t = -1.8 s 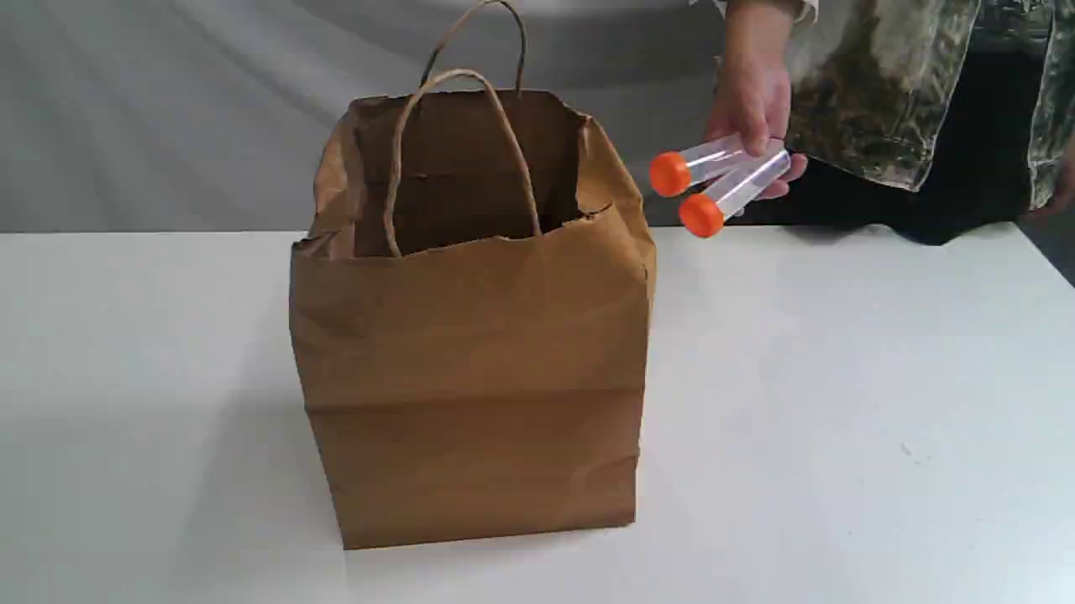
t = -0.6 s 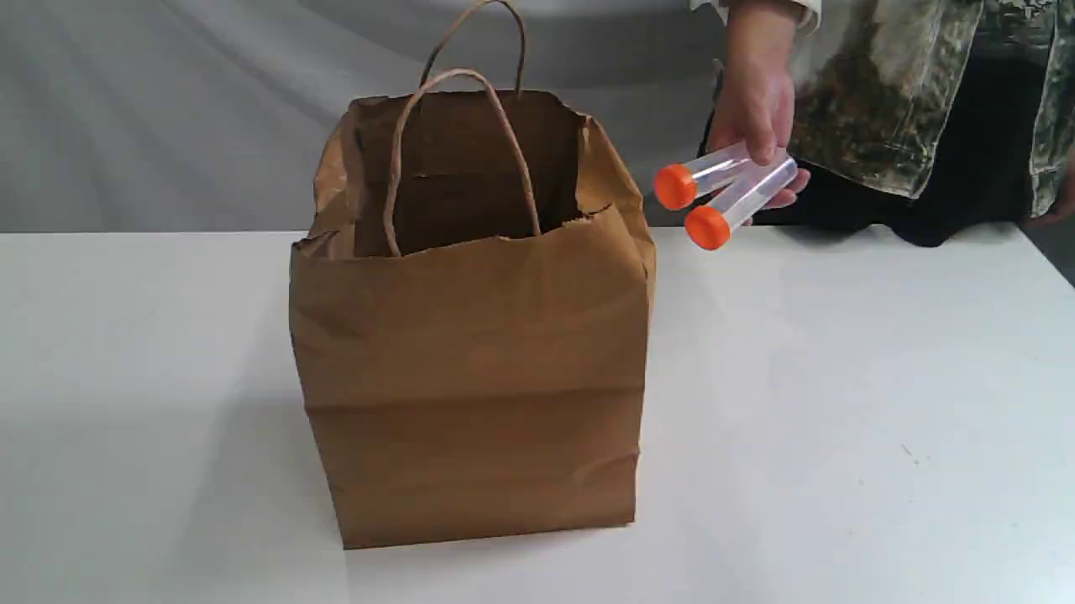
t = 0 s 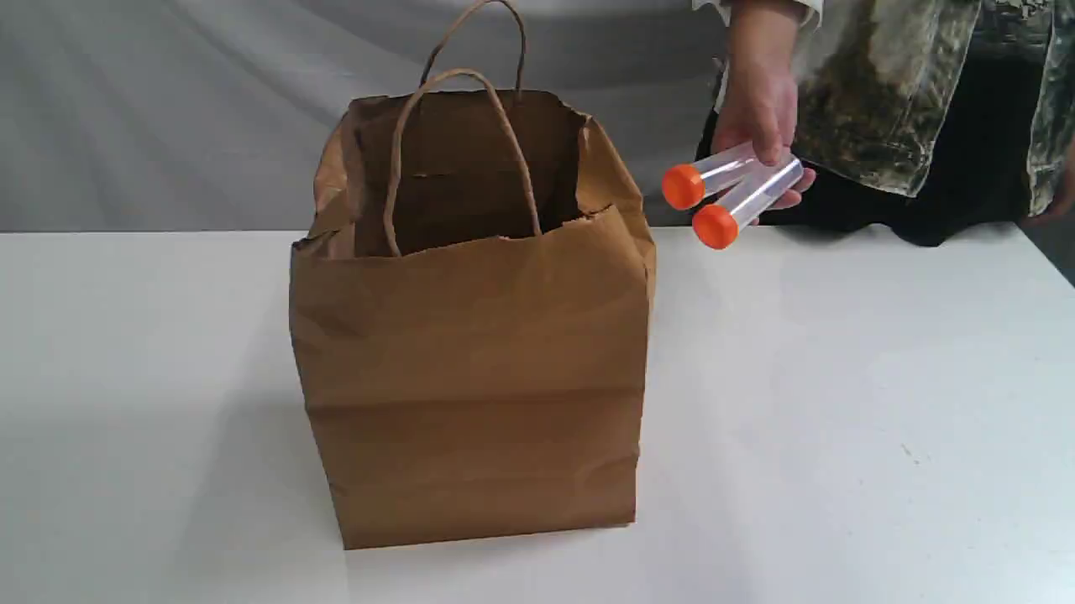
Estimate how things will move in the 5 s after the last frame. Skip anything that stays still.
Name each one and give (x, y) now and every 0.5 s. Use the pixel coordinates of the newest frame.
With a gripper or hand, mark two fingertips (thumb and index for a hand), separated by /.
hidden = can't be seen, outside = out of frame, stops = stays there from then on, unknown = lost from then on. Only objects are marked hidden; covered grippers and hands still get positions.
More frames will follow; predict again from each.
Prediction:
brown paper bag: (474, 315) (474, 315) (474, 315) (474, 315) (474, 315) (474, 315) (474, 315) (474, 314) (492, 320) (497, 322) (493, 310)
clear tube with orange cap: (714, 173) (727, 181) (740, 190) (745, 192) stops
clear tube with orange cap: (749, 200) (762, 207) (776, 215) (780, 217) stops
right gripper: outside outside (880, 72)/(895, 86) (791, 68)/(803, 84) (641, 62)/(649, 81) (578, 66)/(584, 86) (552, 123)/(561, 144) (545, 181)/(593, 198) (560, 181)/(628, 203) (564, 178)/(635, 201) (564, 170)/(626, 191)
hand on the left: (771, 159)/(811, 180) (784, 168)/(820, 184) (798, 178)/(828, 189) (801, 181)/(830, 191) stops

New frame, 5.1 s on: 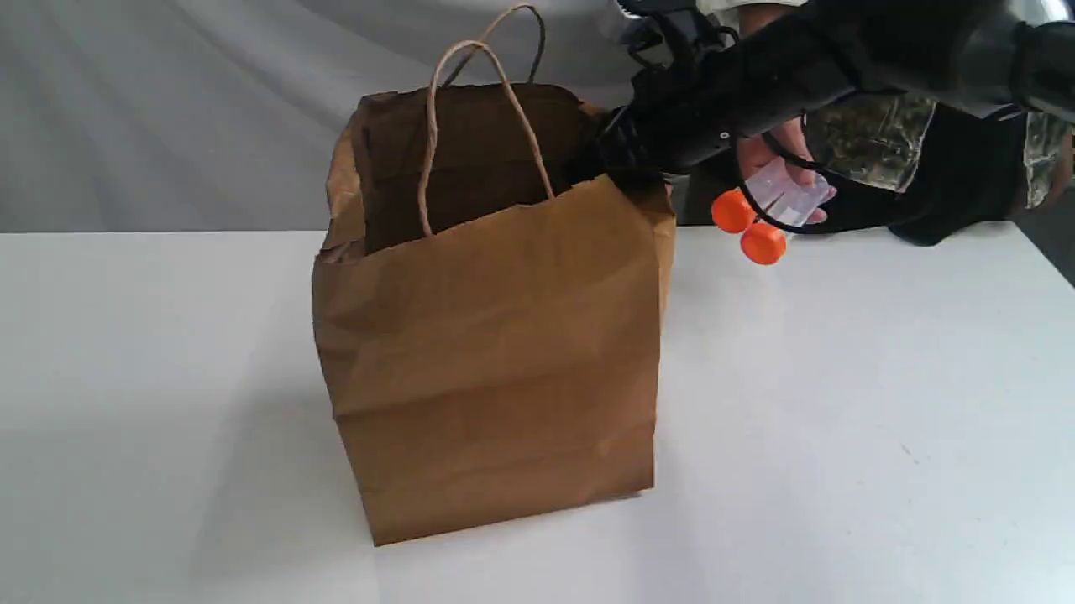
brown paper bag: (492, 307) (489, 300) (489, 300) (488, 297) (485, 295) (472, 305) (464, 327) (526, 327) (534, 318) (541, 310) (543, 308)
clear tube with orange cap: (751, 193) (754, 193) (751, 186) (748, 190) (752, 191) (758, 191) hidden (546, 37) hidden hidden hidden
clear tube with orange cap: (786, 216) (791, 216) (788, 208) (785, 212) (789, 214) (795, 213) hidden (574, 62) hidden hidden hidden
left gripper: outside outside outside (430, 82)/(506, 168) (452, 121)/(485, 164) (477, 67)/(479, 79) outside outside outside outside (571, 3)/(572, 11)
right gripper: (564, 168)/(623, 188) (564, 163)/(620, 183) (564, 163)/(620, 183) (564, 160)/(620, 182) (564, 158)/(620, 180) (574, 144)/(632, 190) (642, 178)/(694, 226) (675, 176)/(739, 233) (682, 170)/(741, 221) (686, 162)/(742, 210) (667, 147)/(729, 198)
hand on the left: (806, 181)/(833, 193) (810, 181)/(836, 193) (811, 168)/(836, 186) (805, 174)/(833, 189) (810, 177)/(837, 191) (815, 174)/(840, 190) outside (593, 42)/(580, 30) (624, 75)/(631, 84) (650, 101)/(673, 126) (630, 98)/(651, 118)
hand on the right: (1048, 195)/(1033, 208) (1045, 198)/(1021, 213) (1041, 201)/(1018, 215) (1041, 201)/(1017, 216) (1043, 201)/(1019, 217) (1045, 201)/(1023, 216) (1048, 198)/(1031, 211) (1040, 201)/(1018, 218) (1041, 203)/(1024, 221) (1033, 201)/(1020, 220) (976, 183)/(962, 204)

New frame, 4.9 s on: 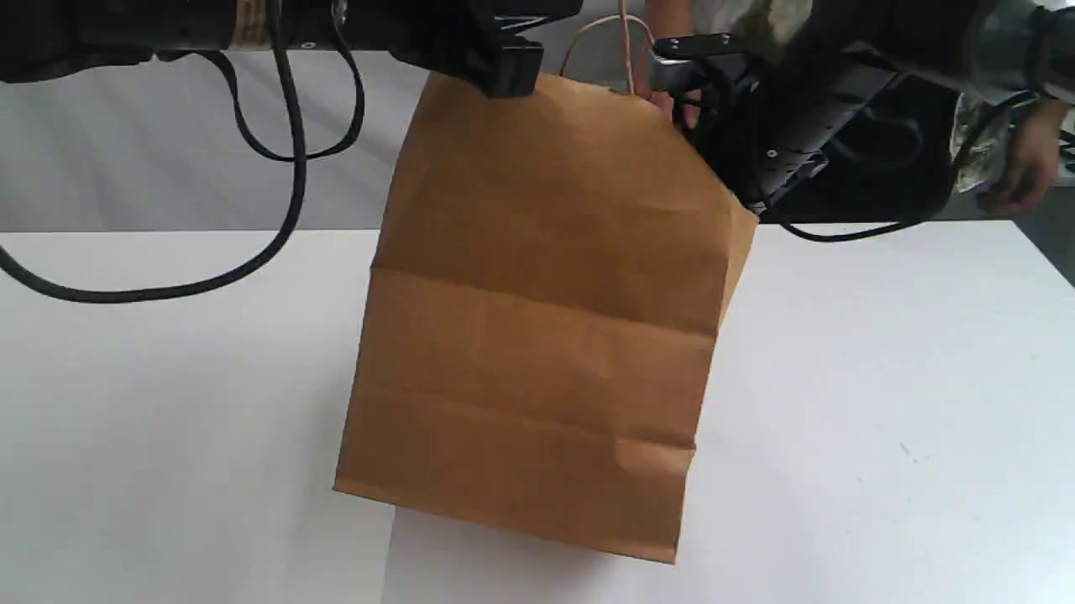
brown paper bag: (543, 310) (543, 300) (535, 290) (527, 280) (528, 276) (542, 282) (553, 287) stops
left gripper: (580, 0)/(581, 7) (537, 13)/(537, 30) (518, 26)/(518, 44) (499, 39)/(499, 57) (478, 45)/(493, 76) (455, 38)/(508, 104) (432, 27)/(514, 106) (375, 0)/(448, 23) (227, 0)/(299, 7) outside outside
right gripper: (680, 151)/(739, 203) (615, 133)/(690, 176) (608, 129)/(679, 172) (602, 126)/(668, 167) (595, 130)/(659, 166) (587, 143)/(652, 169) (584, 141)/(640, 158) (596, 87)/(615, 106) outside outside outside
hand on the left: (655, 101)/(677, 121) (527, 87)/(548, 107) (575, 62)/(577, 79) (623, 37)/(607, 51) (652, 22)/(625, 34) outside outside outside outside outside outside
hand on the right: (999, 188)/(986, 210) (880, 161)/(868, 183) (881, 149)/(870, 171) (883, 138)/(872, 160) (891, 137)/(881, 159) (911, 152)/(900, 175) (923, 164)/(912, 187) (888, 158)/(878, 180) (768, 134)/(766, 156) (682, 114)/(692, 134) (697, 111)/(703, 133)

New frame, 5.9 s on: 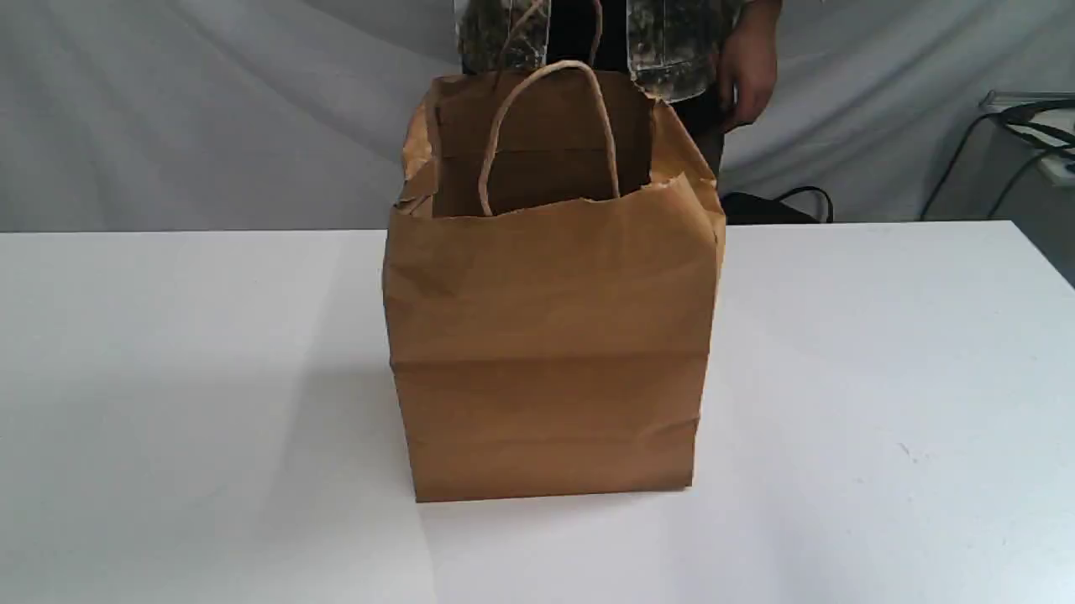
hand on the left: outside outside outside outside outside (732, 7)/(744, 29) (705, 33)/(718, 52) (660, 76)/(674, 90) (616, 84)/(605, 115) (609, 86)/(597, 118) (603, 87)/(589, 120)
hand on the right: (724, 107)/(722, 131) (759, 124)/(753, 148) (766, 130)/(760, 155) (774, 134)/(768, 159) (833, 144)/(826, 166) (876, 146)/(871, 166) (882, 145)/(877, 165) (881, 147)/(873, 167) (881, 156)/(878, 177) (876, 157)/(871, 178) (871, 158)/(865, 179)

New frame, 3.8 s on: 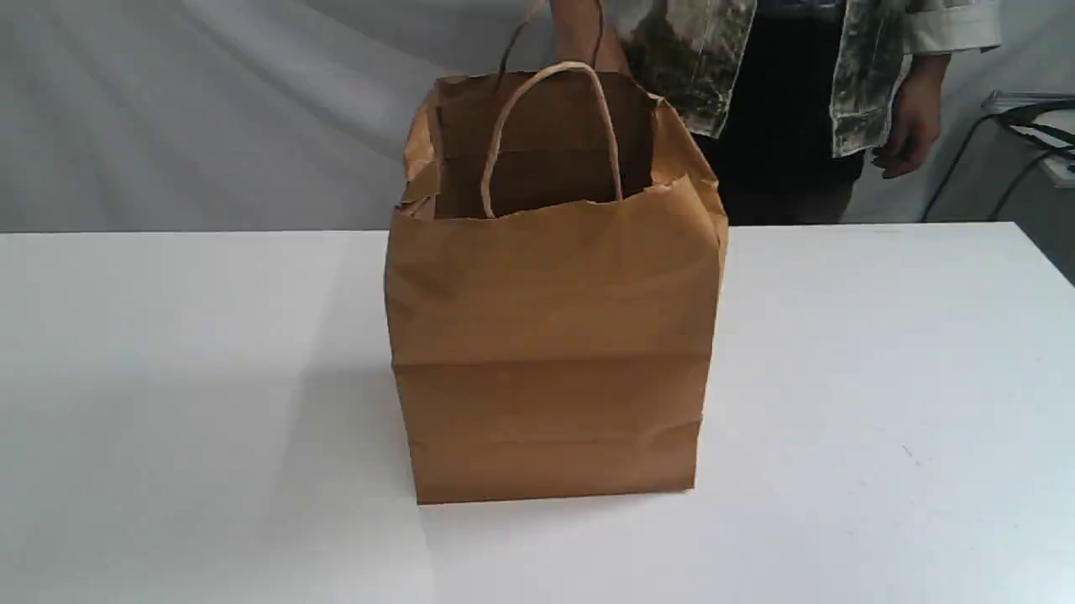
hand on the left: (618, 84)/(608, 114) (612, 85)/(600, 117) (605, 86)/(593, 119) stops
hand on the right: (884, 156)/(880, 176) (878, 157)/(874, 177) (873, 157)/(867, 179) (869, 158)/(863, 180) (868, 159)/(861, 181) (869, 160)/(863, 182) (873, 162)/(867, 184) (873, 163)/(865, 185) stops

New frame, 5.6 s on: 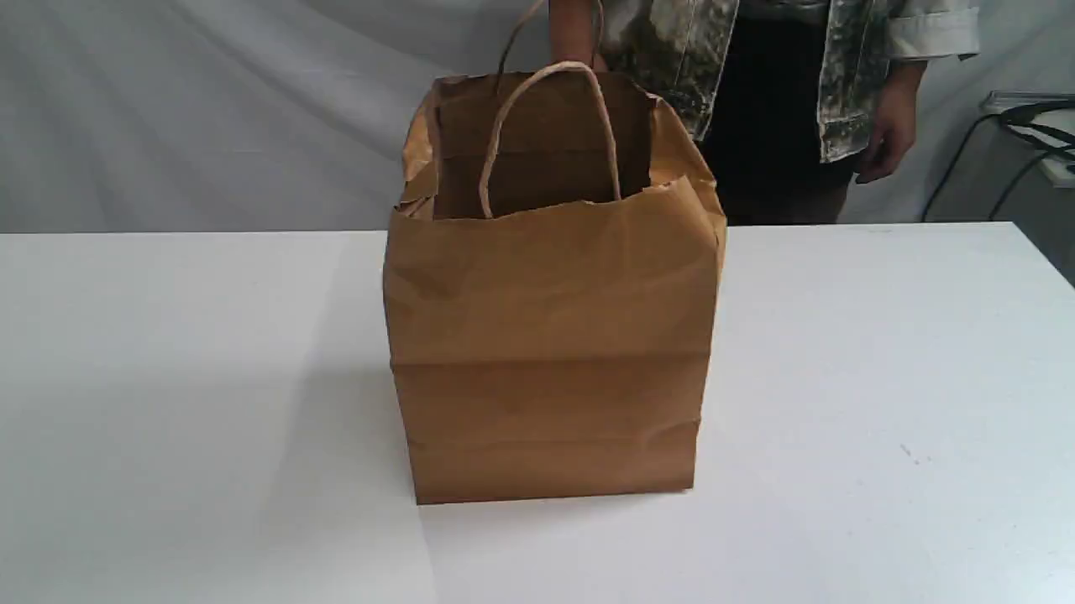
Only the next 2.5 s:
hand on the left: (598, 87)/(584, 121) (596, 87)/(583, 121) (598, 87)/(584, 121) (600, 87)/(586, 121) (582, 85)/(567, 117) (571, 84)/(556, 114)
hand on the right: (863, 159)/(857, 181) (862, 158)/(855, 180) (863, 158)/(857, 180) (865, 158)/(857, 180) (846, 149)/(840, 171) (835, 144)/(830, 166)

